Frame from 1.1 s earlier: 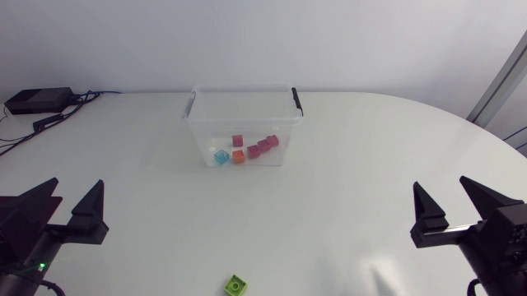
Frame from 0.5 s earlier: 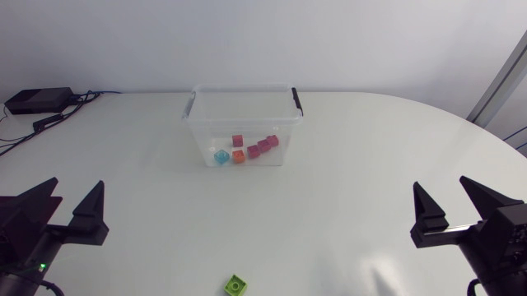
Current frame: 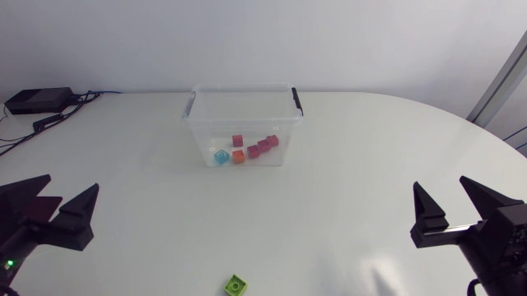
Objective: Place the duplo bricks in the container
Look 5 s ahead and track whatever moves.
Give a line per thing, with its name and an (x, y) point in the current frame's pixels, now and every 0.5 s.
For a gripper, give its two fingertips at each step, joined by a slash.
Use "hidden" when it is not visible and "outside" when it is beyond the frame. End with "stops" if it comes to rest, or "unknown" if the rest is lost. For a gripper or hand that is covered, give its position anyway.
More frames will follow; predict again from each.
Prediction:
robot's left gripper: (55, 180)/(105, 191) (81, 182)/(121, 207) (155, 212)/(185, 241) (206, 234)/(230, 275) (207, 266)/outside (228, 270)/outside (225, 271)/outside (218, 279)/outside (222, 275)/outside (222, 289)/outside (227, 288)/outside

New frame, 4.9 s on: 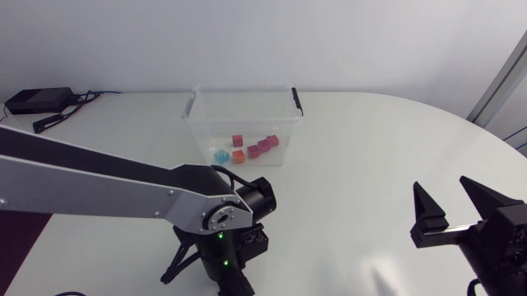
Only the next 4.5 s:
green duplo brick: hidden (240, 284) (236, 224) (217, 96) (231, 146) (246, 146) stops
robot's left gripper: (225, 288)/outside (230, 286)/outside (224, 231)/(231, 244) (208, 106)/(217, 112) (179, 70)/(206, 82) (87, 31)/(135, 51) outside outside (11, 159)/(72, 170) (55, 176)/(104, 180)

